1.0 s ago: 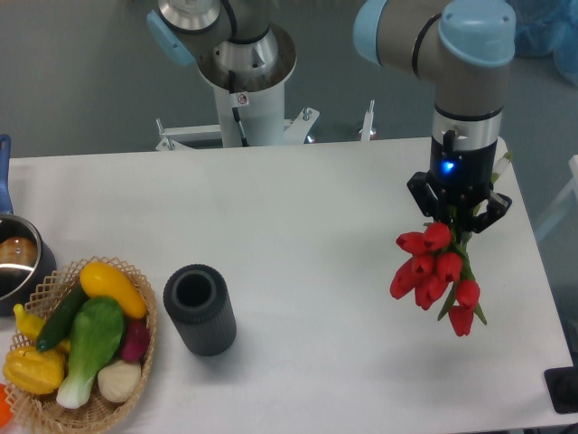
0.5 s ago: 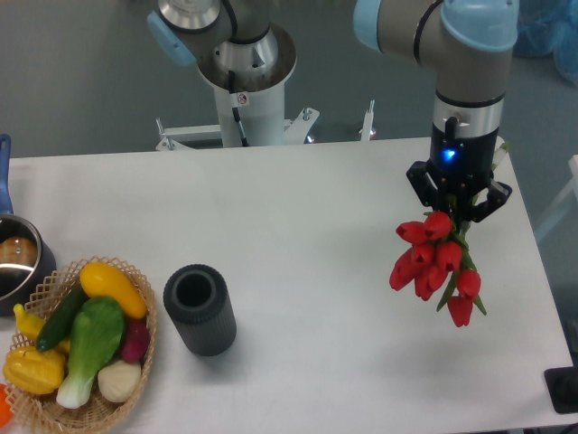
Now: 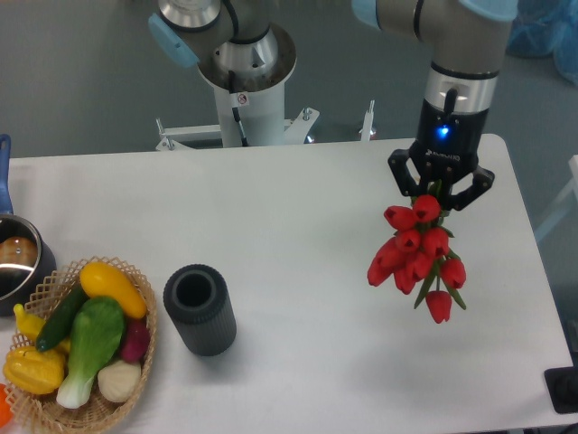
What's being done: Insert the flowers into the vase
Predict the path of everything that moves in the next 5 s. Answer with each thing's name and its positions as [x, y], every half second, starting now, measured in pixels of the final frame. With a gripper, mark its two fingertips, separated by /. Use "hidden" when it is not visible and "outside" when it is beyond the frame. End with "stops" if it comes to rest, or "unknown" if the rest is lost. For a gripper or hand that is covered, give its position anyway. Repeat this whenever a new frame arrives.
red tulip bouquet: [421, 246] [379, 253] [341, 254] [298, 252] [253, 245] [186, 267] [162, 292] [160, 300] [160, 315] [161, 330] [162, 329]
gripper: [427, 226]/[427, 226] [384, 235]/[384, 235] [347, 242]/[347, 242] [296, 243]/[296, 243] [265, 232]/[265, 232] [195, 254]/[195, 254] [171, 284]/[171, 284] [173, 290]/[173, 290] [171, 301]/[171, 301] [175, 322]/[175, 322] [172, 318]/[172, 318]

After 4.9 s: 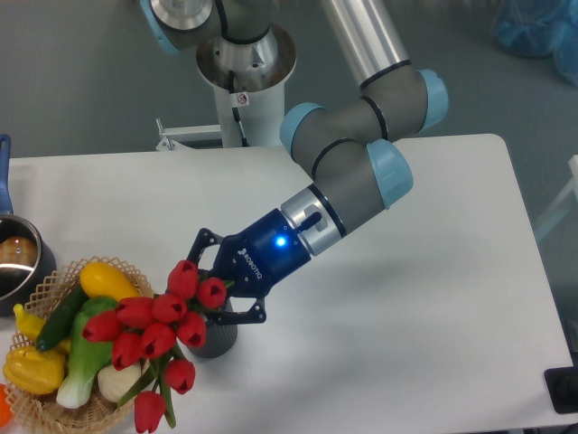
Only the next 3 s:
red tulip bouquet: [161, 332] [166, 321] [177, 313] [184, 306] [199, 289] [201, 279] [198, 278]
dark gray ribbed vase: [201, 312] [204, 317] [206, 312] [210, 306] stops
gripper: [173, 321]/[173, 321] [177, 311]/[177, 311] [189, 301]/[189, 301] [195, 304]/[192, 299] [215, 309]/[197, 284] [269, 286]/[228, 244] [304, 266]/[258, 230]

